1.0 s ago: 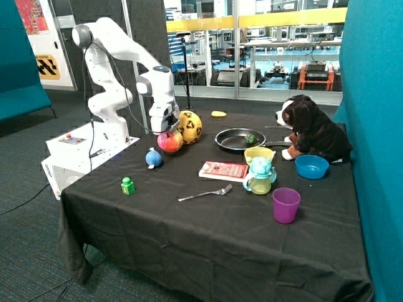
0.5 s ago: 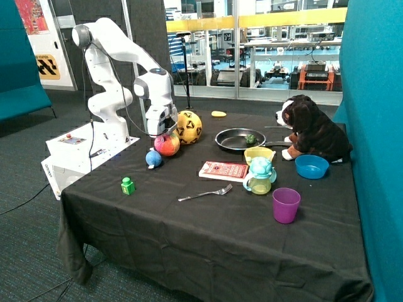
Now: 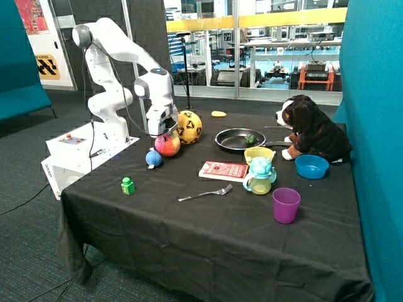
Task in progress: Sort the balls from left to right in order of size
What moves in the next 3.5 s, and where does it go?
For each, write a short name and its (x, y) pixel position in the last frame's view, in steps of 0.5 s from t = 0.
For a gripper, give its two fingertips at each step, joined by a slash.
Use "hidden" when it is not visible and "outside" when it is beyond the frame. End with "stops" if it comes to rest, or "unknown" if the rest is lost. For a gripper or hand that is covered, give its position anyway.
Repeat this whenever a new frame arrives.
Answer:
gripper: (165, 141)/(169, 137) (165, 141)/(170, 136) (167, 139)/(171, 134) (166, 136)/(171, 132) (166, 131)/(173, 124) (169, 123)/(175, 117) (173, 116)/(179, 110) unknown

